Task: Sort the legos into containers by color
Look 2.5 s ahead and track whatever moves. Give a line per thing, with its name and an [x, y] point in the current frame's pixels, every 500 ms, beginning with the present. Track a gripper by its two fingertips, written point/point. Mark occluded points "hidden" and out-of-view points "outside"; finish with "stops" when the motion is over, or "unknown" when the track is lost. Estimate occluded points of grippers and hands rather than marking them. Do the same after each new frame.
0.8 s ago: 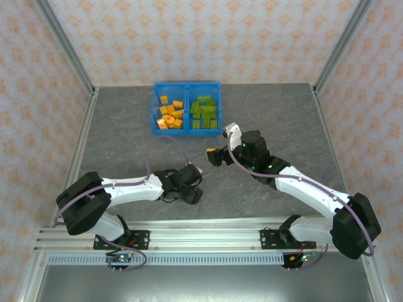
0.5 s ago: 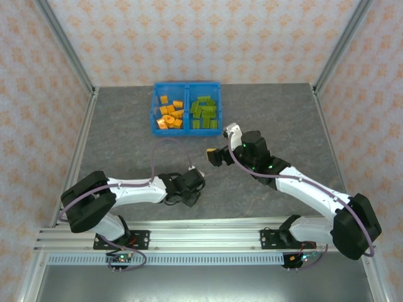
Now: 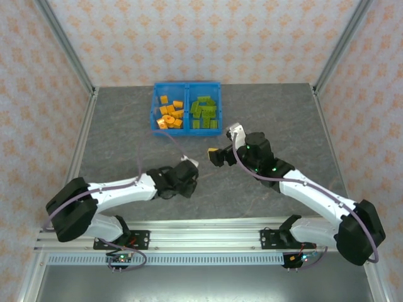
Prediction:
robot's left gripper: [186, 182]/[192, 185] [175, 120]/[181, 120] [166, 98]/[173, 97] [166, 98]/[178, 95] [132, 125]/[151, 122] [118, 146]/[141, 143]
robot's right gripper: [211, 149]/[229, 138] [211, 149]/[230, 138] [215, 149]/[234, 138] [225, 145]/[247, 138] [277, 136]/[299, 145] [283, 126]/[304, 135]

